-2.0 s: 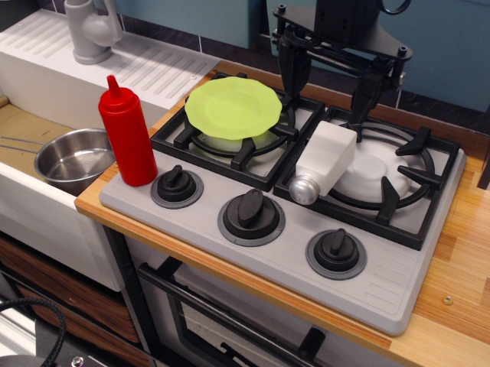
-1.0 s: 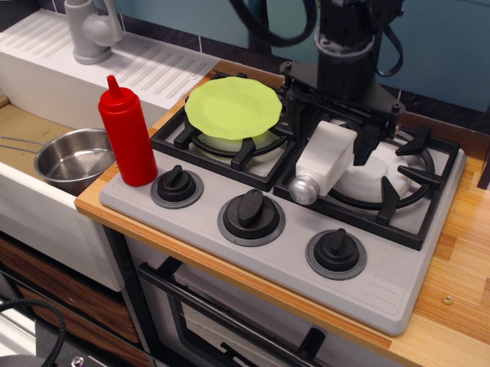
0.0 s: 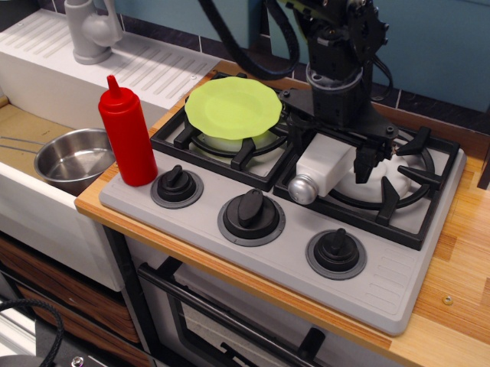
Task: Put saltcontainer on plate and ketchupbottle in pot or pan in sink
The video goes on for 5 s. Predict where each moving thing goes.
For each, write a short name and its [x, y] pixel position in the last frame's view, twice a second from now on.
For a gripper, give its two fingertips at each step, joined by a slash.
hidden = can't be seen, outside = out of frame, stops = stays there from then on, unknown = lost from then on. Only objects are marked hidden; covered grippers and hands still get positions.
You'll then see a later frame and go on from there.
white salt shaker: [325, 163] [324, 163] [322, 143] [272, 109] [236, 90] [222, 82] [226, 86] [234, 94] [242, 102] stops
black robot gripper: [301, 158]/[361, 183] [304, 158]/[351, 180] [304, 136]/[351, 159] [258, 101]/[300, 127] [224, 80]/[259, 106] [212, 72]/[243, 97] [213, 67]/[248, 91] [217, 62]/[258, 87] [221, 58]/[268, 83] [228, 54]/[274, 80] [185, 44]/[230, 71]

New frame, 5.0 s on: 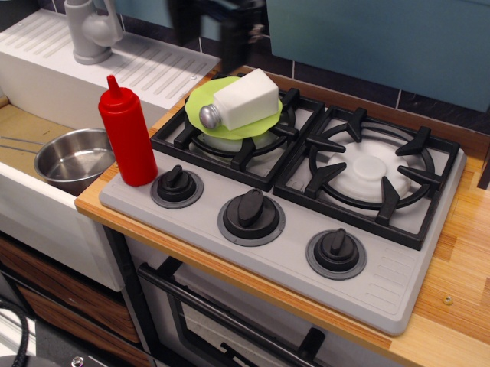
red ketchup bottle: [128, 135] [128, 135] [128, 135] [128, 135] [128, 135] [128, 135] [128, 135] [127, 137] [126, 138] [112, 118] [89, 86]
black robot gripper: [185, 44]/[230, 71] [145, 46]/[184, 77] [109, 37]/[145, 70] [101, 45]/[139, 77] [104, 55]/[143, 85] [106, 75]/[146, 105] [108, 96]/[149, 125] [107, 98]/[144, 125] [106, 101]/[139, 125] [93, 83]/[122, 106] [68, 52]/[94, 76]

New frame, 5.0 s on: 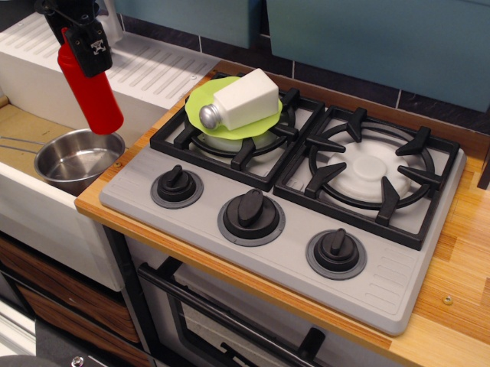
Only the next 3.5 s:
red ketchup bottle: [89, 86] [79, 81] [75, 83] [83, 95] [84, 124] [72, 143] [84, 141] [70, 143]
black robot gripper: [68, 52]/[94, 76] [59, 47]/[83, 71] [55, 48]/[79, 71] [63, 56]/[90, 80] [69, 71]/[97, 93] [79, 72]/[109, 96] [85, 76]/[116, 99] [80, 52]/[112, 72]

